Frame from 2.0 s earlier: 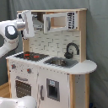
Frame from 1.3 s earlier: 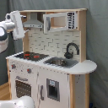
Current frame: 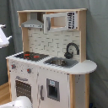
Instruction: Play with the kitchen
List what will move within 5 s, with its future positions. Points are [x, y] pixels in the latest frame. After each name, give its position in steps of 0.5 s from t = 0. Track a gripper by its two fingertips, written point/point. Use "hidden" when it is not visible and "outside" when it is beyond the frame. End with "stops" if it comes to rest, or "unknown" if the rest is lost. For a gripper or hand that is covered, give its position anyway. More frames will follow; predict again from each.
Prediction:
gripper: [7, 27]/[12, 35] [3, 31]/[9, 38] outside/[6, 40] outside/[2, 46] outside outside outside/[0, 68] [1, 68]/[9, 70] [7, 67]/[14, 69] [7, 66]/[14, 68] [9, 66]/[15, 68]

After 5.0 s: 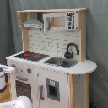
gripper: [9, 66]/[15, 68] [10, 66]/[16, 67] [10, 65]/[17, 67] [14, 66]/[14, 66] stops

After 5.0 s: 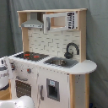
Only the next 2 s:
gripper: [14, 66]/[14, 66] [12, 62]/[15, 71] [12, 62]/[15, 71] [8, 63]/[11, 72] [5, 64]/[9, 72]

